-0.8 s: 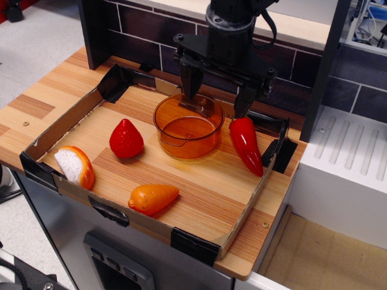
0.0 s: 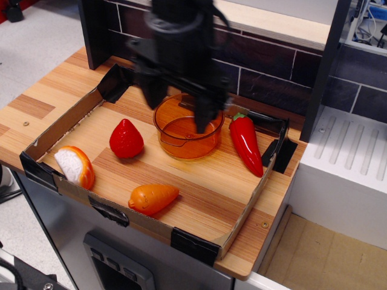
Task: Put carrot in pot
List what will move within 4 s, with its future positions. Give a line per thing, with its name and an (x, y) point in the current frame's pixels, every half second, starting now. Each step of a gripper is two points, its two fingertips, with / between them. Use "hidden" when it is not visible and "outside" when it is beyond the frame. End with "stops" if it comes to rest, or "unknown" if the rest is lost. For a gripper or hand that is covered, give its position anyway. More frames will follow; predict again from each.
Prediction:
orange toy carrot: (152, 198) (152, 198) (152, 198) (152, 198) (152, 198) (160, 176) (183, 118) (188, 107) (183, 129)
black robot gripper: (153, 109)/(201, 131) (115, 151)/(155, 178) (122, 178)/(161, 205) (127, 190)/(166, 216) (129, 200)/(162, 220) (139, 180)/(169, 198) (161, 124)/(195, 138) (164, 98)/(200, 112) (157, 97)/(197, 113)

